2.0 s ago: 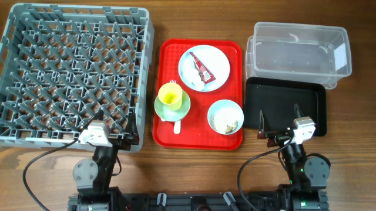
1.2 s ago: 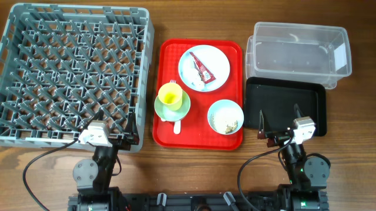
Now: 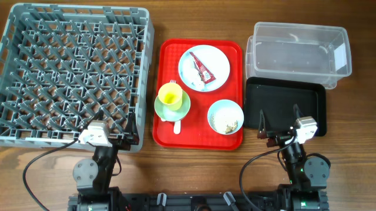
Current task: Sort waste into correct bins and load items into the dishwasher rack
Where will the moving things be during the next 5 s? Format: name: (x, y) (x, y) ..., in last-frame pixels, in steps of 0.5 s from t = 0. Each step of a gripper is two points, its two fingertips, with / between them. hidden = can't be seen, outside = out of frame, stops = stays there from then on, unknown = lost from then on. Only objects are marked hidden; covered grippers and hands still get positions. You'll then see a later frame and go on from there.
crumpled white napkin: (193, 74) (193, 74) (193, 74) (193, 74) (193, 74) hidden hidden hidden hidden hidden (277, 62)
robot's left gripper: (103, 110)/(133, 113) (91, 109)/(122, 105) (92, 104)/(123, 97) stops
robot's right gripper: (263, 110)/(294, 105) (267, 98)/(299, 94) (260, 82)/(289, 81) (240, 61)/(266, 52) (195, 67)/(210, 58) (185, 84)/(197, 77) (187, 81)/(199, 76) (194, 80)/(204, 76) (200, 79)/(200, 79) (260, 28)/(260, 28) (270, 37)/(286, 42)

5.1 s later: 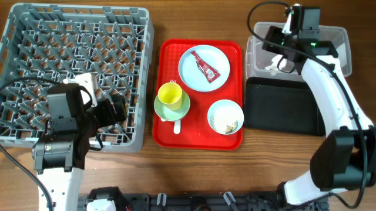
red wrapper: (206, 68) (206, 68) (205, 68) (204, 68) (202, 67) (198, 68) (195, 69) hidden hidden hidden hidden
robot's right gripper: (264, 36)/(280, 40) (201, 59)/(222, 52) (201, 73)/(218, 68) (202, 77)/(220, 71) (210, 75)/(213, 74) (203, 74)/(218, 72) (188, 62)/(207, 60) (186, 73)/(206, 73) (196, 75)/(201, 75) (211, 63)/(212, 63) (273, 41)/(274, 42)

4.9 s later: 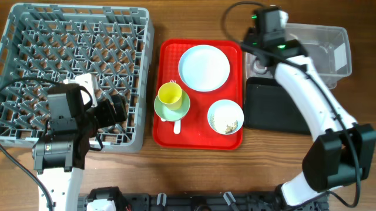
robot's right gripper: (261, 41)/(261, 41) (269, 41)/(295, 52) (251, 73)/(277, 73) (199, 119)/(220, 110) (198, 129)/(212, 122) (200, 128)/(209, 124) (202, 129)/(210, 126) (200, 125)/(209, 121) (201, 124)/(207, 122) (203, 125)/(207, 123) (205, 122)/(205, 122)

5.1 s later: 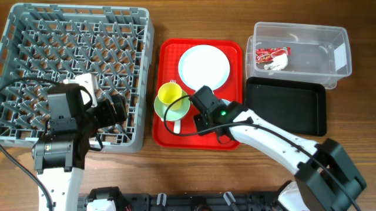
light blue bowl: (220, 115) (237, 104) (255, 93) (265, 89) (273, 87) (279, 84) (280, 80) (255, 61) (232, 52) (241, 37) (240, 33)
rice and food scraps: hidden hidden (266, 96) (270, 98) (274, 101) (278, 104) stops
robot's right gripper: (203, 120)/(204, 120) (222, 85)/(222, 85) (256, 78)/(256, 78) (259, 81)/(259, 81) (277, 77)/(277, 77) (289, 71)/(289, 72) (291, 68)/(291, 69) (259, 57)/(259, 57) (238, 52)/(238, 52) (248, 27)/(248, 27) (240, 32)/(240, 32)

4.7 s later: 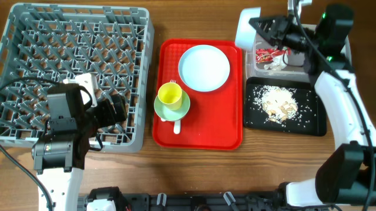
light blue bowl: (247, 28) (234, 38) (209, 62) (204, 68) stops
yellow cup: (170, 96) (170, 96) (170, 96) (170, 96) (170, 96) (170, 96) (171, 98) (172, 100) (179, 83) (180, 66) (175, 67)
robot's left gripper: (92, 106)/(123, 99) (92, 105)/(123, 99) (92, 105)/(123, 99) (92, 105)/(123, 99) (92, 105)/(123, 99) (92, 105)/(123, 99) (92, 105)/(123, 99) (92, 105)/(123, 99) (100, 99)/(129, 94) (142, 70)/(157, 69) (176, 70)/(180, 79)
robot's right gripper: (250, 19)/(250, 19) (225, 43)/(226, 43) (198, 70)/(198, 70) (192, 79)/(202, 74) (179, 83)/(193, 78) (177, 96)/(191, 93) (178, 99)/(187, 98) (182, 98)/(182, 98) (189, 84)/(189, 84) (192, 64)/(192, 64) (186, 65)/(187, 65)

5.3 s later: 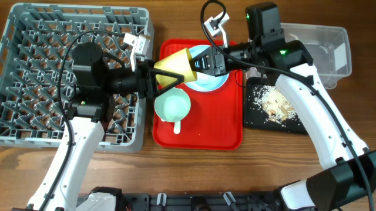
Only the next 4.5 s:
yellow cup: (176, 67) (177, 67) (177, 63) (128, 74) (89, 99) hidden hidden hidden hidden (89, 111)
robot's left gripper: (180, 71)/(182, 79) (180, 73)/(182, 79) (176, 69)/(181, 74) (127, 81)/(138, 77) (76, 118)/(90, 107) (77, 126)/(101, 108) (81, 94)/(107, 78) (150, 92)/(179, 94) (188, 112)/(196, 115) (189, 114)/(195, 115)
robot's right gripper: (187, 66)/(187, 66) (187, 66)/(187, 66) (191, 68)/(194, 68) (224, 70)/(228, 70) (243, 70)/(247, 70) (244, 71)/(248, 71) (242, 72)/(251, 71) (256, 69)/(278, 74) (258, 70)/(280, 75) (259, 71)/(280, 77)

